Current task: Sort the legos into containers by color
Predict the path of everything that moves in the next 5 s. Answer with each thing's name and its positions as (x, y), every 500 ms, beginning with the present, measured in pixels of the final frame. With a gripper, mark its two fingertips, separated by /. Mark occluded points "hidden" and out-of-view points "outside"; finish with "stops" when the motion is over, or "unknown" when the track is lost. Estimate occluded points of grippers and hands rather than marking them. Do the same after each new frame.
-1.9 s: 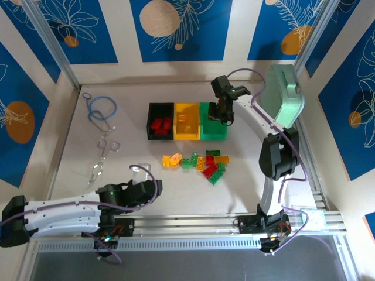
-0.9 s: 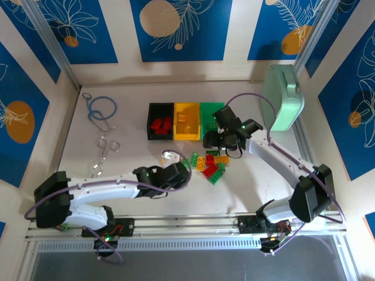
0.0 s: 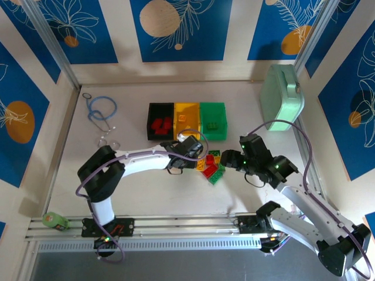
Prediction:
robot's left gripper: (182, 159)/(192, 160) (182, 161)/(188, 161) (198, 130)/(203, 131) (205, 112)/(210, 113) (208, 109)/(213, 110) (208, 113)/(213, 114) (205, 112)/(217, 115) (193, 109)/(207, 113) (162, 157)/(176, 160) (145, 171)/(158, 172) (144, 171)/(157, 172)
robot's right gripper: (225, 158)/(239, 161) (227, 160)/(240, 164) (227, 169)/(241, 172) (225, 175)/(239, 176) (226, 177)/(239, 179) (226, 177)/(239, 179) (226, 177)/(239, 179) (222, 176)/(237, 178) (212, 177)/(226, 178) (209, 176)/(220, 177) (220, 180)/(230, 182)

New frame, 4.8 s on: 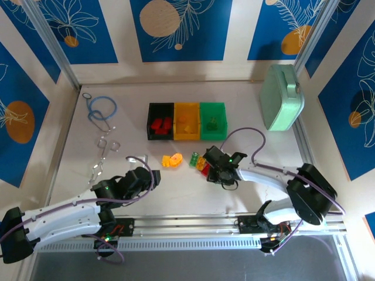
robot's left gripper: (144, 171)/(157, 172) (144, 172)/(157, 172) (143, 172)/(156, 173) (143, 172)/(156, 173) (145, 178)/(157, 179) (142, 179)/(155, 180) (142, 180)/(154, 181) (147, 179)/(161, 181) (157, 173)/(171, 174) (176, 166)/(189, 168) (182, 160)/(193, 162)
robot's right gripper: (213, 177)/(223, 179) (220, 179)/(231, 182) (221, 180)/(230, 181) (219, 168)/(226, 169) (219, 124)/(226, 125) (208, 111)/(219, 112) (200, 108)/(216, 107) (213, 168)/(229, 163) (215, 196)/(230, 192) (210, 188)/(225, 187) (223, 177)/(238, 180)

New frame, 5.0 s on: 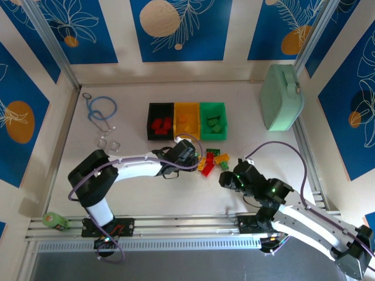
long green lego brick: (195, 159) hidden hidden hidden hidden hidden hidden hidden hidden hidden (207, 128)
sloped yellow lego brick: (202, 164) (201, 163) (199, 162) (198, 160) stops
robot's left gripper: (182, 160)/(194, 162) (187, 158)/(197, 160) (186, 157)/(195, 159) (183, 157)/(192, 158) (185, 157)/(191, 158) (184, 158)/(189, 158) (183, 157)/(187, 157) (201, 130)/(205, 130) (208, 118)/(212, 119) (201, 119)/(212, 121) (167, 138)/(179, 139)
robot's right gripper: (224, 177)/(238, 180) (226, 177)/(241, 180) (227, 177)/(241, 180) (226, 178)/(241, 180) (213, 176)/(229, 175) (213, 169)/(228, 167) (226, 165)/(243, 166) (233, 167)/(250, 169) (233, 168)/(249, 171) (229, 168)/(245, 169) (208, 160)/(224, 156)

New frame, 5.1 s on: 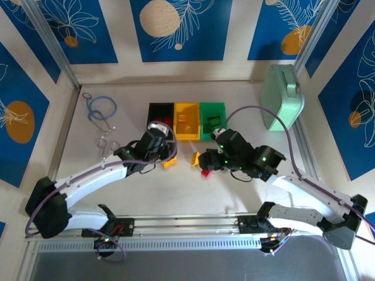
rounded yellow lego piece: (172, 155) (172, 155) (172, 155) (172, 155) (172, 155) (172, 155) (172, 155) (172, 156) (172, 156) (170, 152) (162, 148)
robot's left gripper: (161, 144)/(173, 146) (140, 162)/(152, 162) (132, 169)/(145, 169) (128, 172)/(141, 172) (126, 175)/(139, 174) (125, 176)/(138, 175) (126, 177)/(138, 176) (125, 179)/(137, 177) stops
robot's right gripper: (203, 159)/(219, 155) (178, 160)/(194, 153) (174, 162)/(190, 156) (170, 162)/(187, 157) (174, 158)/(190, 154) (177, 158)/(193, 155) (168, 153)/(183, 151) (168, 156)/(181, 154) (169, 156)/(176, 155) (171, 156)/(176, 155) (181, 130)/(187, 130)

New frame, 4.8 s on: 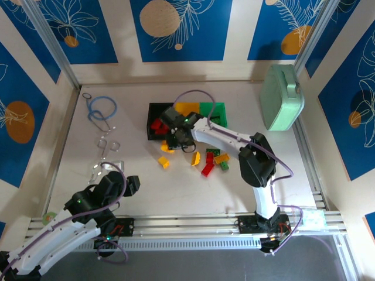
rounded yellow lego piece: (168, 146) (154, 149) (154, 150) (156, 152) (157, 153) (166, 141) (180, 129) (184, 124) hidden (186, 125) (186, 125)
robot's left gripper: (124, 180)/(136, 178) (125, 180)/(138, 178) (132, 173)/(146, 171) (127, 176)/(140, 174) (127, 178)/(140, 176) (127, 178)/(140, 176) (130, 179)/(142, 177) (131, 180)/(144, 177) (134, 179)/(147, 177) (141, 177)/(155, 175) (151, 172)/(164, 170)
robot's right gripper: (174, 146)/(179, 145) (177, 128)/(187, 127) (155, 149)/(168, 145) (150, 151)/(163, 147) (153, 154)/(161, 151) (162, 148)/(170, 145) (183, 127)/(190, 127) (178, 123)/(192, 121) (177, 127)/(192, 124) (182, 145)/(199, 139) (214, 172)/(232, 169)

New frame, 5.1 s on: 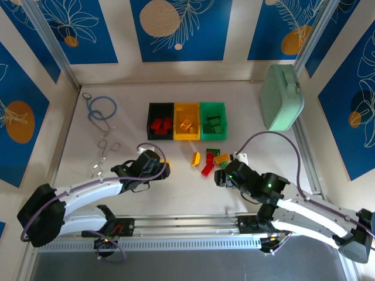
small yellow lego brick: (166, 164) hidden hidden hidden hidden (188, 120) (188, 120) (188, 120) (188, 120) (188, 120) hidden
sloped yellow lego brick: (196, 159) (196, 159) (196, 159) (196, 159) (196, 159) (196, 159) (196, 159) (195, 159) (194, 159) (192, 160) (187, 150)
red lego brick: (210, 157) (210, 157) (210, 157) (210, 157) (210, 157) (210, 157) (210, 157) (210, 157) (214, 157) (218, 156) (219, 156)
dark green lego brick: (213, 152) (213, 152) (213, 152) (213, 152) (213, 152) (213, 152) (213, 152) (213, 152) hidden hidden (216, 145)
long yellow lego brick: (221, 159) (221, 159) (221, 159) (221, 159) (221, 159) (221, 159) (221, 159) hidden hidden (231, 157) (231, 157)
robot's left gripper: (153, 170)/(166, 169) (162, 163)/(175, 161) (164, 163)/(173, 163) (176, 141)/(183, 141) (184, 121)/(191, 122) (181, 112)/(192, 113) (167, 126)/(179, 126) (148, 161)/(160, 161) (135, 175)/(147, 174) (132, 177)/(144, 176) (131, 177)/(143, 176)
robot's right gripper: (220, 173)/(237, 172) (225, 179)/(243, 180) (225, 179)/(243, 180) (225, 179)/(242, 180) (225, 182)/(242, 183) (224, 182)/(241, 183) (221, 179)/(238, 180) (205, 168)/(220, 168) (193, 159)/(205, 159) (192, 160)/(197, 159) (186, 147)/(190, 146)

